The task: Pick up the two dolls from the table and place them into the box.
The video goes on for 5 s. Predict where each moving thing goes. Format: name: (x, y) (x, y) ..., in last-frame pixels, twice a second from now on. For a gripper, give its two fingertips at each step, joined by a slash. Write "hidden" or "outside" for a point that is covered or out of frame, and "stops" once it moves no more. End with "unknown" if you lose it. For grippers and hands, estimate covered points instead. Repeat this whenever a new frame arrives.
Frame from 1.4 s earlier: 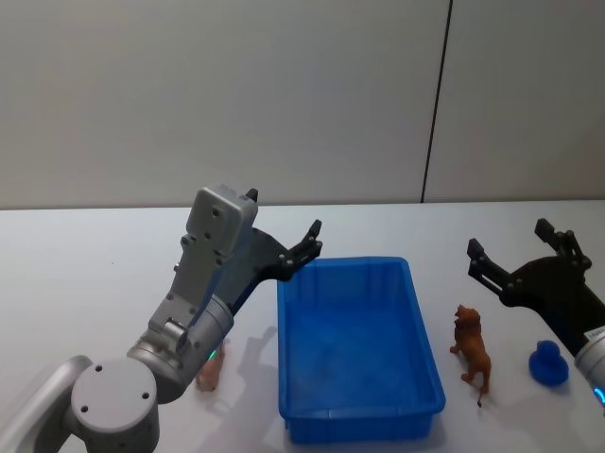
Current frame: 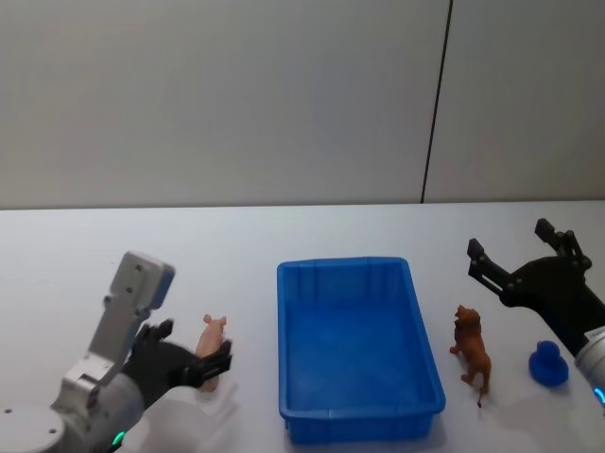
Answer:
pink toy pig: (209, 355) (209, 352) (210, 347) (210, 346) (210, 346) (210, 346) (210, 346) (210, 346) (211, 344) (211, 334) (211, 324)
robot's left gripper: (170, 321)/(225, 343) (144, 357)/(197, 371) (150, 352)/(201, 363) (147, 355)/(198, 365) (164, 337)/(215, 349) (183, 324)/(233, 340) (189, 322)/(238, 339) (186, 320)/(235, 336) (185, 328)/(233, 344) (192, 334)/(229, 347) (199, 337)/(223, 345)

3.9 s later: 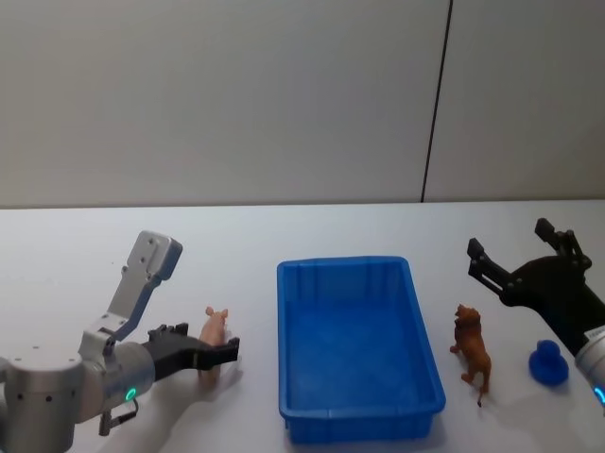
pink toy pig: (211, 346) (211, 336) (211, 326) (211, 316) (251, 282) (293, 270) (342, 347) (336, 381) stops
robot's left gripper: (185, 326)/(233, 341) (190, 333)/(231, 347) (198, 337)/(224, 346) (202, 316)/(227, 324) (232, 262)/(256, 273) (292, 256)/(314, 269) (339, 289)/(365, 305) (345, 294)/(384, 318) (326, 262)/(369, 288) (274, 237)/(323, 262) (208, 234)/(264, 253)
robot's right gripper: (473, 248)/(536, 228) (473, 248)/(536, 228) (473, 248)/(536, 228) (473, 248)/(536, 228) (473, 248)/(536, 228) (473, 248)/(536, 228) (473, 248)/(536, 228) (473, 248)/(536, 228) (473, 248)/(536, 228) (473, 248)/(536, 228) (487, 255)/(551, 236)

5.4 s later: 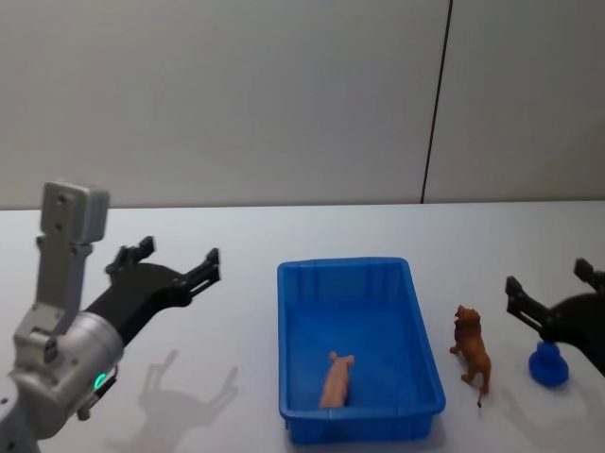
blue toy figure: (548, 364) (548, 364) (548, 364) (548, 364) (548, 364) (548, 364) (544, 364) (544, 362) (545, 325) (527, 260) (475, 215)
robot's left gripper: (150, 238)/(212, 250) (107, 245)/(173, 253) (94, 248)/(161, 254) (90, 249)/(158, 255) stops
robot's right gripper: (510, 286)/(574, 268) (556, 337)/outside (564, 345)/outside (546, 349)/outside (530, 356)/(587, 341) (518, 370)/(574, 355) (519, 373)/(562, 362) (525, 372)/(553, 365) (528, 336)/(552, 329) (512, 267)/(531, 260) (463, 220)/(477, 214)

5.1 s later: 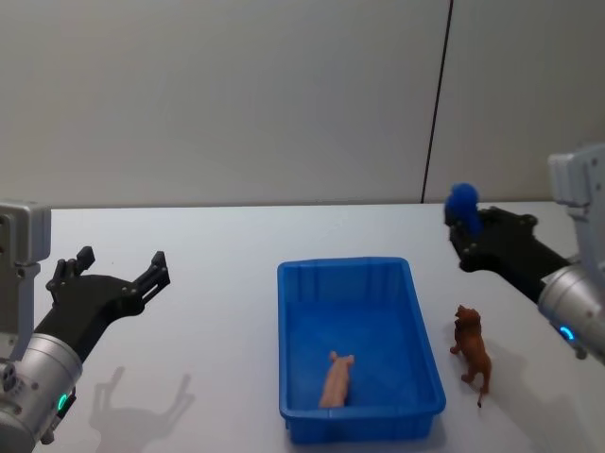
blue toy figure: (463, 208) (414, 234) (390, 281) (374, 348) (343, 354) stops
robot's right gripper: (448, 218)/(460, 212) (408, 242)/(415, 238) (381, 278)/(388, 274) (358, 292)/(385, 276) (348, 301)/(392, 274) (364, 284)/(410, 259) (412, 265)/(463, 245) (442, 298)/(494, 282) (464, 323)/(520, 311) (474, 353)/(530, 341) (457, 363)/(511, 350)

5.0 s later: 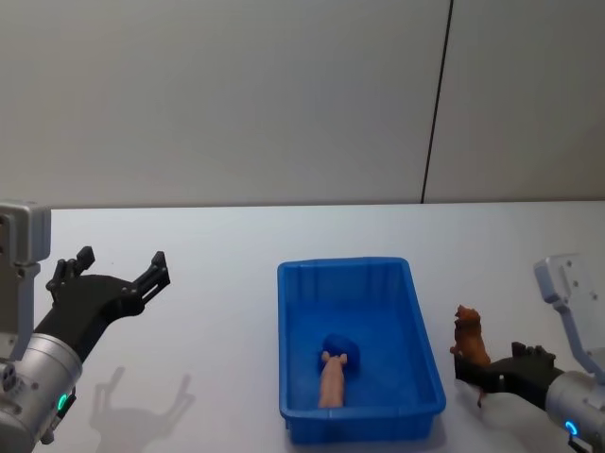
blue toy figure: (338, 355) (338, 355) (338, 355) (338, 355) (338, 355) (338, 355) (338, 352) (331, 342) stops
brown toy lion: (471, 349) (471, 349) (474, 338) (480, 318) (481, 296) (448, 258) (408, 289) (377, 331) stops
robot's right gripper: (458, 363)/(512, 350) (453, 366)/(503, 354) (461, 364)/(490, 358) (470, 355)/(486, 352) (476, 310)/(492, 306) (444, 272)/(460, 266) (397, 282)/(412, 275) (354, 312)/(383, 296) (342, 310)/(385, 286) (366, 253)/(412, 232) (415, 185)/(462, 173)

